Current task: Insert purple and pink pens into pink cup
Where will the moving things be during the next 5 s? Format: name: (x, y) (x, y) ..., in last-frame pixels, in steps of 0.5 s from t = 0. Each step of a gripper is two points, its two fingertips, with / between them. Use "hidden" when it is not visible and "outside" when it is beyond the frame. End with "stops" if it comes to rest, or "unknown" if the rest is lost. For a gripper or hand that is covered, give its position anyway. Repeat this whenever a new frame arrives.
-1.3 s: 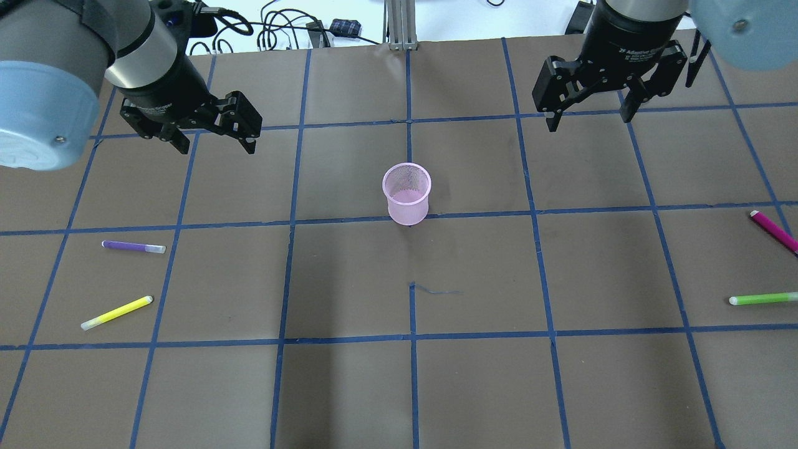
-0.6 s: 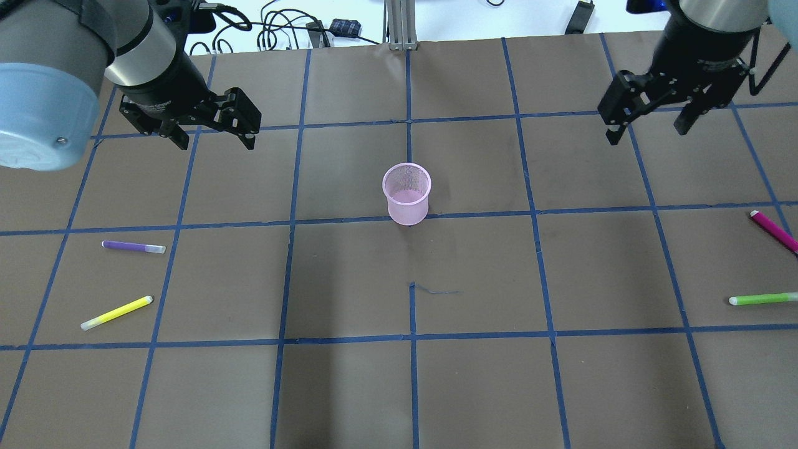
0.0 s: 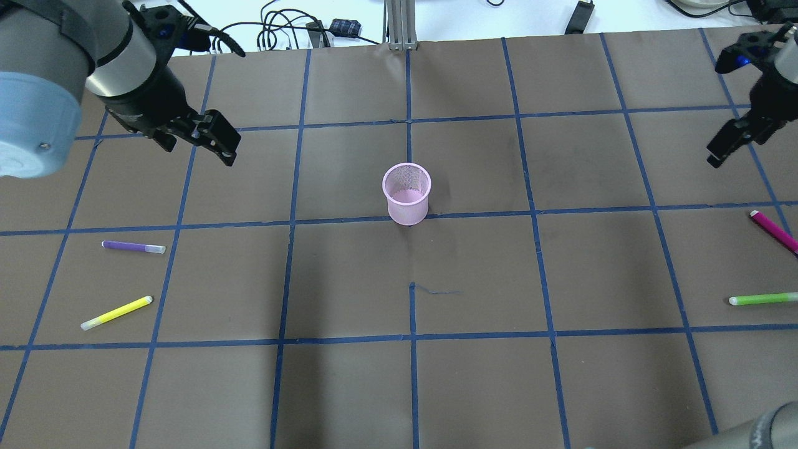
pink pen: (778, 236) (778, 236) (778, 236) (778, 236) (780, 235) (786, 226) (751, 197) (635, 155) (490, 138) (412, 132) (406, 157)
robot's left gripper: (175, 148)/(229, 161) (116, 161)/(144, 195) (81, 177)/(80, 221) (91, 193)/(74, 237) (104, 199)/(85, 239) (117, 212)/(98, 251) (120, 216)/(102, 252) (120, 221)/(105, 251) (121, 224)/(109, 251) (119, 234)/(116, 242) (109, 230)/(108, 233)
robot's right gripper: (716, 164)/(758, 143) (768, 200)/(796, 174) (757, 220)/(778, 192) (753, 225)/(768, 204) (754, 223)/(762, 213) (760, 222)/(765, 216) (740, 182)/(745, 176) (604, 128)/(610, 121) (464, 98)/(472, 93) (395, 90)/(404, 87) (388, 115)/(396, 112)

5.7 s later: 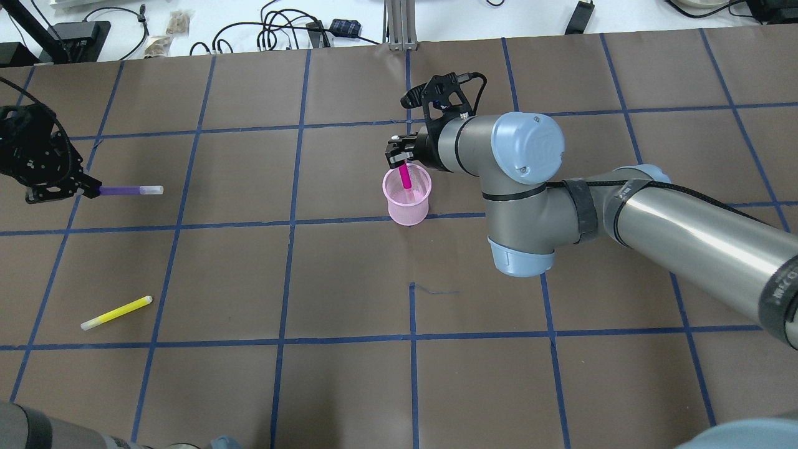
purple pen: (128, 191) (169, 156) (224, 141) hidden hidden hidden hidden (403, 182) (403, 182) hidden (403, 182)
robot's left gripper: (100, 188)/(99, 191) (134, 156)/(134, 159) (191, 143)/(191, 146) (251, 132)/(252, 135) (290, 136)/(290, 140) (336, 147)/(335, 151) (367, 161)/(366, 165) (383, 175)/(381, 179) (397, 143)/(377, 183) (335, 76)/(321, 129) (254, 43)/(263, 100)
robot's right gripper: (391, 144)/(400, 141) (394, 104)/(430, 94) (467, 67)/(514, 68) (534, 114)/(592, 114) (582, 155)/(652, 148) (581, 124)/(649, 116) (588, 112)/(655, 104) (618, 110)/(687, 103) (621, 107)/(690, 101) (609, 109)/(677, 102) (535, 125)/(599, 116)

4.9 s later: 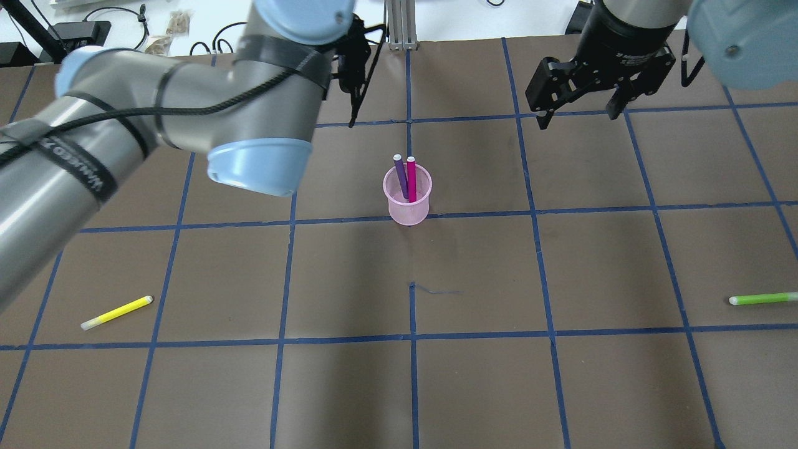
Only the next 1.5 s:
robot's left gripper: (269, 48)/(273, 105) (204, 53)/(236, 103) (171, 110)/(228, 138) (157, 148)/(219, 160)
robot's right gripper: (544, 123)/(609, 114) (545, 121)/(609, 114) (559, 117)/(624, 109) (560, 117)/(626, 109)

